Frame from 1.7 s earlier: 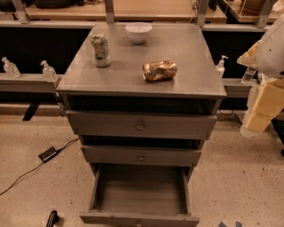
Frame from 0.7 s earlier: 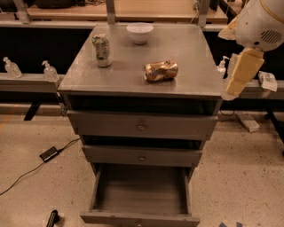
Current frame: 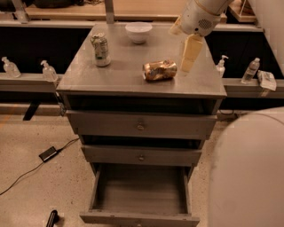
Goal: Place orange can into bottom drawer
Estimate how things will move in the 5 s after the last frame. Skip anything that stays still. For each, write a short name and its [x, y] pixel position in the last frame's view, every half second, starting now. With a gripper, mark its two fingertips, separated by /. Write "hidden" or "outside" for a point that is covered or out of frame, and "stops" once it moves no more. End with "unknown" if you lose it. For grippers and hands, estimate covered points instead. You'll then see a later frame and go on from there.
orange can: [160, 70] [160, 70] [160, 70] [160, 70] [160, 70] [160, 70] [160, 70] [159, 70] [158, 69] [158, 68] [157, 60]
robot gripper: [184, 74]/[170, 32] [172, 60]/[163, 17] [159, 47]/[156, 1] [161, 51]/[158, 7] [165, 65]/[159, 23] [167, 80]/[164, 44] [166, 85]/[164, 53] [163, 84]/[162, 57] [162, 80]/[161, 61] [161, 78]/[161, 61] [160, 70]/[160, 52]

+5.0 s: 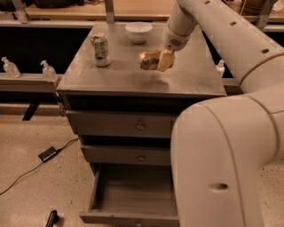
orange can: [157, 60] [155, 56] [156, 53] [160, 50] [166, 53] [169, 68] [167, 96] [166, 124] [169, 137] [172, 150] [176, 162]
robot gripper: [160, 70]/[160, 52] [158, 66]/[158, 48] [159, 65]/[161, 46] [162, 64]/[166, 44] [168, 70]/[174, 47] [170, 83]/[177, 60] [168, 111]/[175, 89] [166, 138]/[173, 118] [168, 149]/[175, 133] [169, 161]/[177, 147] [173, 171]/[181, 160]

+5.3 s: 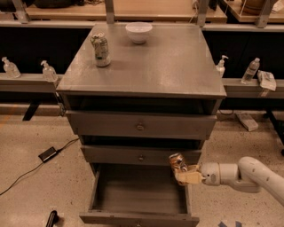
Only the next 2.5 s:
orange can: [180, 169] [175, 183] [169, 190] [165, 188] [163, 192] [161, 198]
robot gripper: [176, 177]/[184, 168] [171, 190]/[179, 182] [165, 196]/[173, 190] [162, 193]/[170, 188] [160, 193]/[167, 188] [158, 196]/[164, 188]

